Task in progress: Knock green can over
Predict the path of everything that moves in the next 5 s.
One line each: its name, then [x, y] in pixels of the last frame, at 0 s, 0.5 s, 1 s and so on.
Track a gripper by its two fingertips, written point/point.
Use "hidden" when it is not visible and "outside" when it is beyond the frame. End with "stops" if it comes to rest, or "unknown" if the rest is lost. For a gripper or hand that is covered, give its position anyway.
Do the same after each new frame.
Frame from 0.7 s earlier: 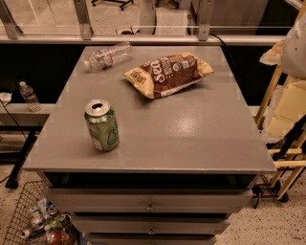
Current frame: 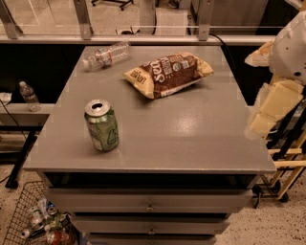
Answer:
green can: [102, 126] [102, 126] [102, 126] [102, 126] [102, 126] [102, 126] [102, 126] [102, 126] [102, 126] [100, 127] [104, 118]
robot gripper: [249, 135]/[246, 61] [218, 130]/[216, 62] [186, 125]/[185, 63] [173, 133]/[177, 72] [150, 143]/[156, 84] [129, 149]/[136, 91] [116, 152]/[122, 92] [104, 153]/[110, 95] [93, 150]/[98, 99] [87, 138]/[93, 106] [93, 130]/[96, 100]

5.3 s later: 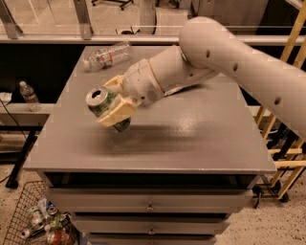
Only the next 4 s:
green can: [109, 109] [108, 114] [108, 119] [109, 122] [113, 120] [116, 119] [117, 119] [114, 116] [116, 119]
robot gripper: [99, 122]/[98, 94] [103, 130]/[101, 104] [106, 138]/[104, 113] [109, 142]/[107, 119] [113, 140]/[109, 118] [117, 139]/[112, 117] [119, 140]/[112, 115] [128, 147]/[110, 99] [131, 137]/[112, 90]

